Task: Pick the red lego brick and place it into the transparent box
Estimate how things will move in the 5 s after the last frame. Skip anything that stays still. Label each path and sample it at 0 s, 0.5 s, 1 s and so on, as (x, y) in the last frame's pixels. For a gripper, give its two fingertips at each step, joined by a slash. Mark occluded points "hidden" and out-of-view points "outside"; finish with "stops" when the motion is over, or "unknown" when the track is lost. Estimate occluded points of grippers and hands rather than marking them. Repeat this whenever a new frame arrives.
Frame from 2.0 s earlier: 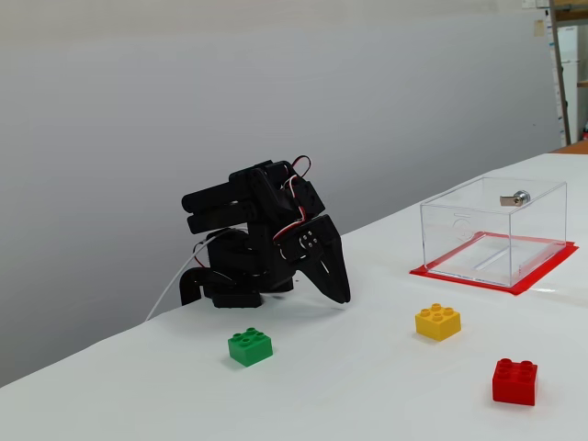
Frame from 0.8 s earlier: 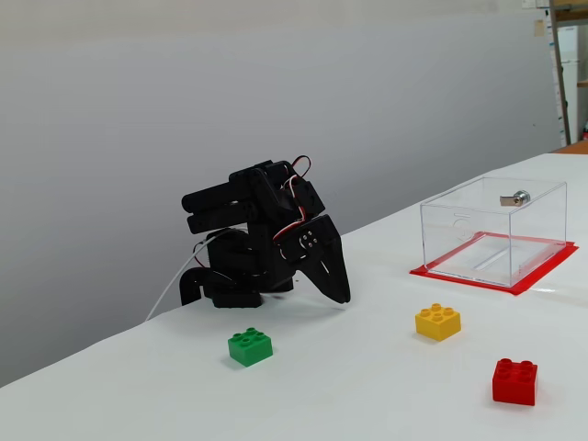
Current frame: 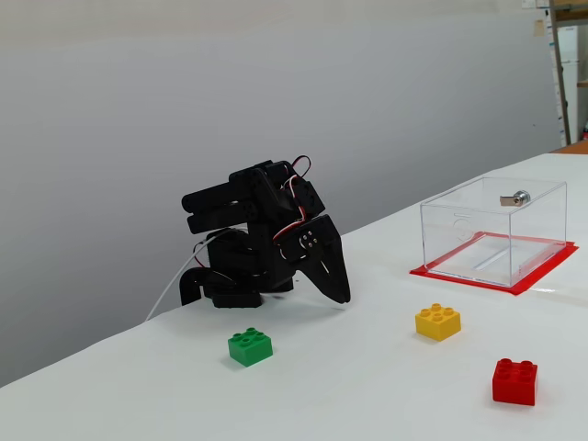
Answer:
gripper: (345, 300)/(345, 300) (345, 300)/(345, 300) (357, 290)/(357, 290) (387, 260)/(387, 260) (427, 256)/(427, 256) (464, 285)/(464, 285) (480, 317)/(472, 325) (493, 345)/(481, 359) (507, 348)/(500, 365) (507, 357)/(500, 379) (507, 369)/(499, 391)

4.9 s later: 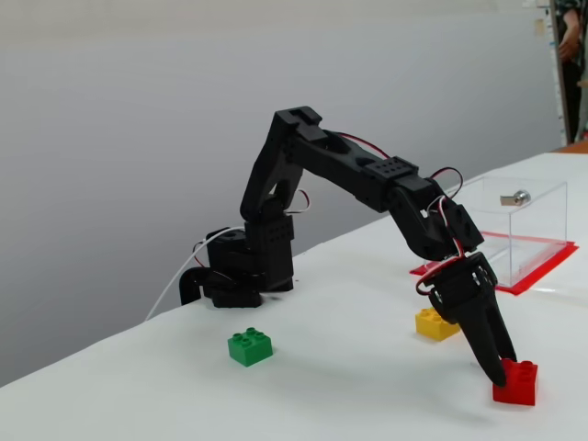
red lego brick: (515, 382) (515, 382) (515, 382) (516, 376) (517, 369) (515, 331) (511, 278) (497, 173) (504, 153) (507, 144) (503, 150)
gripper: (505, 365)/(495, 388) (513, 366)/(505, 388) (517, 375)/(509, 397) (517, 375)/(510, 397) (518, 376)/(513, 390) (511, 377)/(507, 389) (523, 305)/(518, 313) (510, 203)/(505, 205) (514, 173)/(508, 176) (517, 162)/(517, 167) (506, 150)/(514, 153)

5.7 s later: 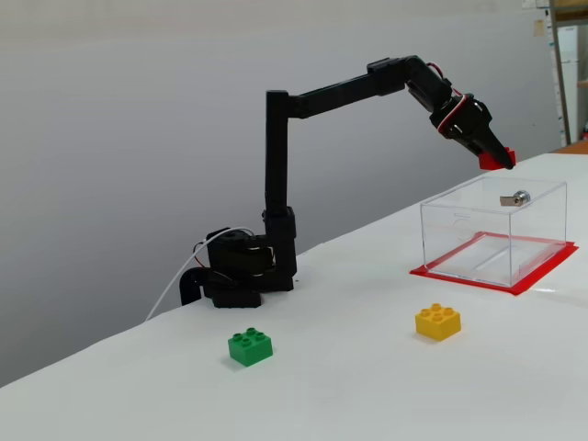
red lego brick: (497, 158) (497, 163) (502, 247) stops
gripper: (480, 171)/(493, 172) (477, 175)/(491, 177) (477, 174)/(501, 177) (472, 179)/(480, 181) (472, 153)/(472, 153) (461, 94)/(461, 94) (405, 126)/(405, 126) (372, 177)/(372, 177) (376, 228)/(376, 228) (374, 277)/(374, 277) (362, 297)/(362, 297)

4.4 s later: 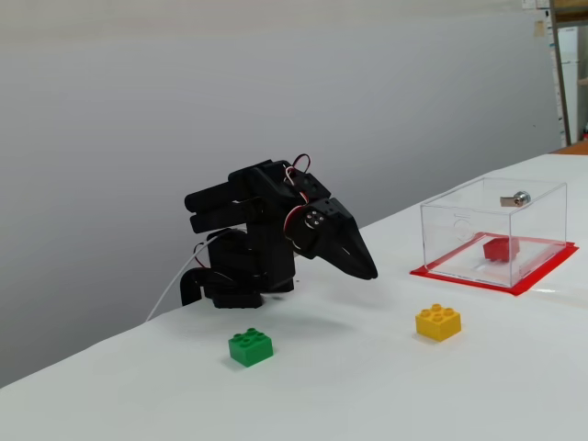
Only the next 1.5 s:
gripper: (375, 272)/(375, 272) (367, 296)/(367, 296) (347, 300)/(347, 300) (347, 300)/(347, 300)

